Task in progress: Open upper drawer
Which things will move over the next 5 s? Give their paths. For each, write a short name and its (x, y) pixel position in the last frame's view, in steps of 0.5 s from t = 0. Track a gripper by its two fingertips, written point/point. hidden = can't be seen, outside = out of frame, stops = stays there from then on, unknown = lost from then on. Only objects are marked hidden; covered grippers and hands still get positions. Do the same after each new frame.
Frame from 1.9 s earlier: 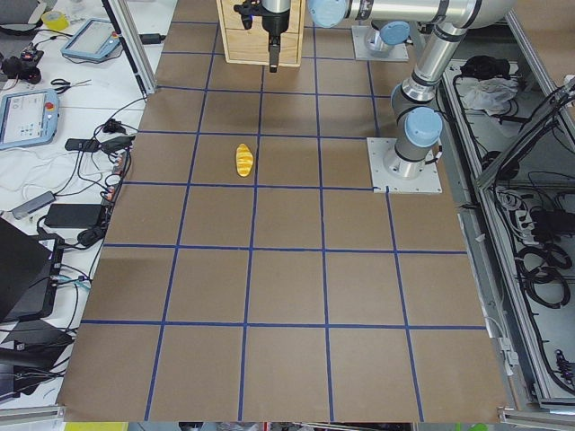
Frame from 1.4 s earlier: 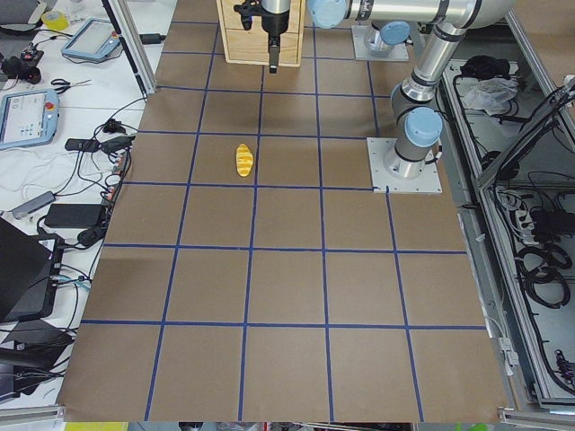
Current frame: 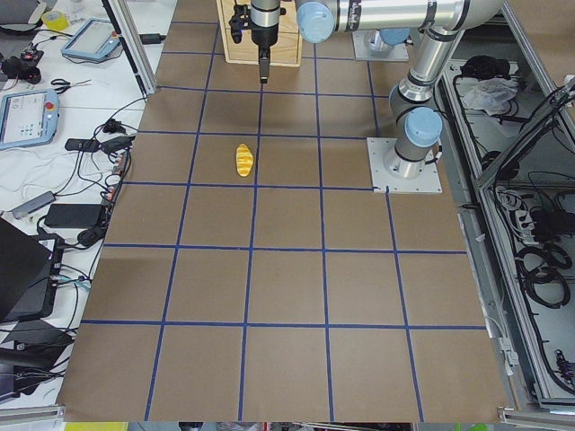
robot's left gripper: (269, 85)/(266, 65) (261, 73)/(259, 51) (254, 56)/(255, 35) (253, 41)/(253, 19) (258, 38)/(254, 17) (262, 35)/(255, 14) (263, 29)/(255, 9) stops

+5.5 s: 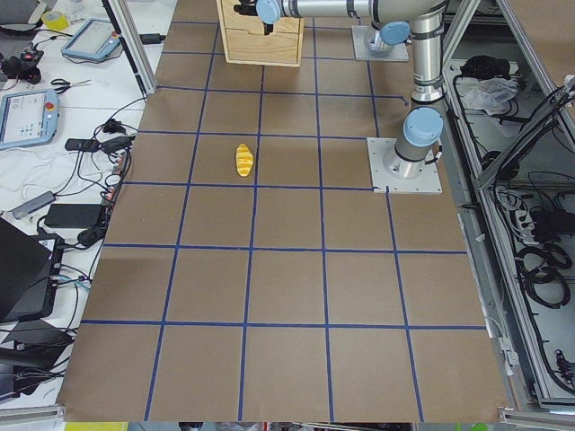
wooden drawer with black handle: (260, 11) (260, 11) (260, 11) (259, 12) (259, 13) (259, 15) (258, 19) (257, 25) (256, 28) stops
robot's left gripper: (267, 31)/(258, 13) (266, 33)/(259, 14) (264, 35)/(258, 16) (262, 35)/(256, 16) (259, 38)/(252, 19) (254, 43)/(248, 24) (250, 49)/(244, 30) (249, 54)/(242, 35) (247, 57)/(241, 38) (246, 61)/(240, 42) (245, 64)/(239, 46)

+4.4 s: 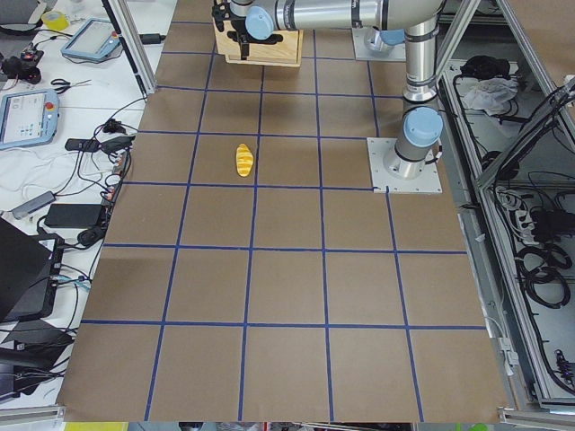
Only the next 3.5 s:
robot's left gripper: (246, 60)/(240, 41) (245, 63)/(239, 45) (248, 62)/(241, 43) (249, 55)/(242, 37) (246, 55)/(242, 36) (256, 64)/(255, 48) (264, 71)/(265, 55) (267, 76)/(266, 58)

